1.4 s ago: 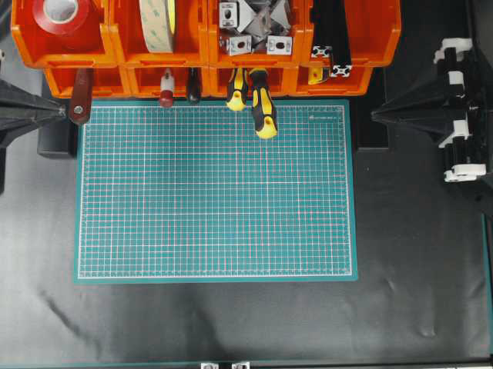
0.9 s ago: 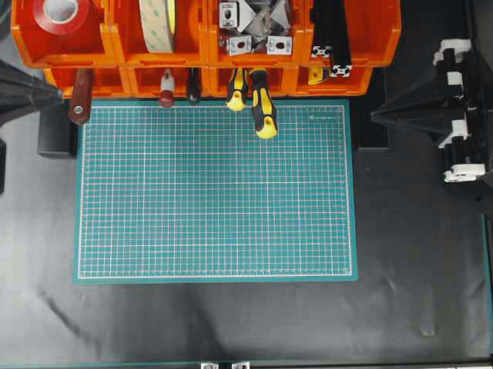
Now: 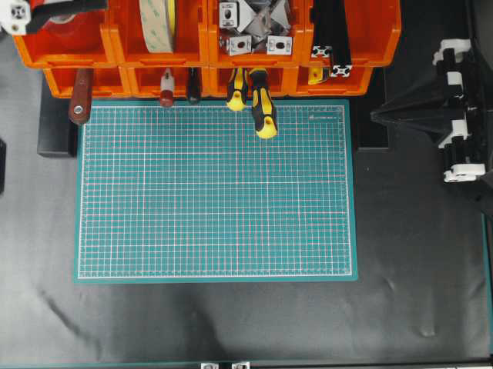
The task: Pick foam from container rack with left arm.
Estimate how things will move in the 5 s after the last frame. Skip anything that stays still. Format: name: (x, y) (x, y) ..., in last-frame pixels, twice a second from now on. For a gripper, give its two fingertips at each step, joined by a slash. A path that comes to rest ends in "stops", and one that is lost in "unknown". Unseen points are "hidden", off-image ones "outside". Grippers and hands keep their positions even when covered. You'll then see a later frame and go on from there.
black foam tape roll: (158, 18) (158, 18) (158, 18) (156, 16) (153, 26) (156, 72) (165, 135) (175, 196) (195, 216) (209, 230) (212, 234)
robot's left gripper: (105, 2)/(113, 1) (125, 0)/outside (162, 4)/outside (172, 0)/outside outside (168, 171)/(165, 197) (172, 235)/(168, 257) (170, 232)/(165, 252) (184, 195)/(174, 244) (190, 190)/(175, 246) (179, 202)/(163, 261)
robot's right gripper: (382, 104)/(381, 94) (382, 110)/(381, 99) (382, 113)/(381, 103) (383, 114)/(382, 104) (384, 116)/(382, 105) stops

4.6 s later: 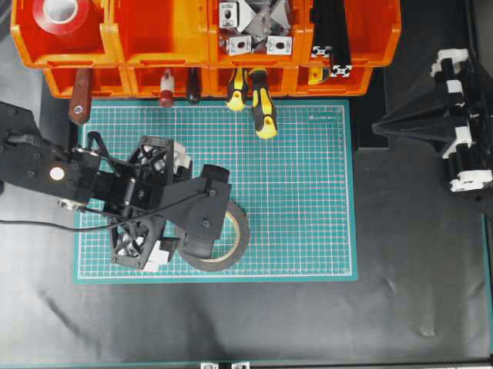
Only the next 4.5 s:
robot's left gripper: (193, 190)/(178, 247) (166, 205)/(149, 264) (115, 173)/(92, 240) (58, 142)/(34, 208) (35, 125)/(12, 190) (27, 122)/(4, 187) (29, 123)/(7, 187) (29, 121)/(7, 185) (32, 123)/(11, 186) (34, 123)/(13, 187)
robot's right gripper: (384, 116)/(383, 106) (389, 116)/(387, 106) (396, 115)/(394, 105) (420, 106)/(418, 95) (422, 105)/(420, 95) (422, 106)/(420, 96) (422, 109)/(420, 98) (422, 109)/(419, 99) (416, 114)/(414, 104) (416, 114)/(414, 104)

